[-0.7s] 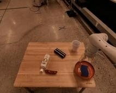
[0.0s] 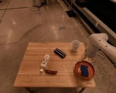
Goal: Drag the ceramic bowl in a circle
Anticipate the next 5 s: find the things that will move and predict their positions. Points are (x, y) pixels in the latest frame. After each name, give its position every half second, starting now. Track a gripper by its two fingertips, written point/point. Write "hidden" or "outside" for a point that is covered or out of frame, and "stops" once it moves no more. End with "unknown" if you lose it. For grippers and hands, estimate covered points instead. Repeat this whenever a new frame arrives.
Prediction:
orange-brown ceramic bowl: (85, 70) (85, 70) (85, 70) (85, 70) (85, 70) (85, 70) (85, 70) (85, 70) (86, 69) (80, 66) (74, 67)
blue sponge: (85, 71) (85, 71) (85, 71) (85, 71) (85, 71) (85, 71) (85, 71) (85, 71) (86, 70) (80, 67) (74, 68)
robot's right gripper: (90, 62)/(79, 61) (90, 62)/(79, 61) (90, 62)/(79, 61) (90, 62)/(79, 61) (94, 63)/(84, 62) (98, 67)/(87, 66) (98, 68)/(88, 67) (96, 69)/(90, 68) (94, 68)/(93, 68) (88, 64)/(88, 64) (81, 66)/(81, 66)

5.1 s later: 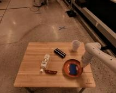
orange-brown ceramic bowl: (73, 68) (81, 72) (76, 70) (71, 68) (71, 71) (75, 75) (79, 69) (70, 68) (71, 70) (76, 72) (75, 70)
blue sponge: (73, 69) (81, 73) (76, 71) (71, 69) (71, 72) (75, 76) (79, 70) (70, 69) (71, 71) (76, 73) (74, 70)
robot's right gripper: (81, 67)/(81, 67) (91, 70)/(90, 70) (92, 65)/(91, 65) (80, 63)/(79, 63) (76, 68)/(75, 69) (86, 72)/(85, 72) (87, 65)/(87, 65) (77, 63)/(77, 64) (76, 68)/(75, 68) (85, 67)/(84, 68) (85, 62)/(79, 64)

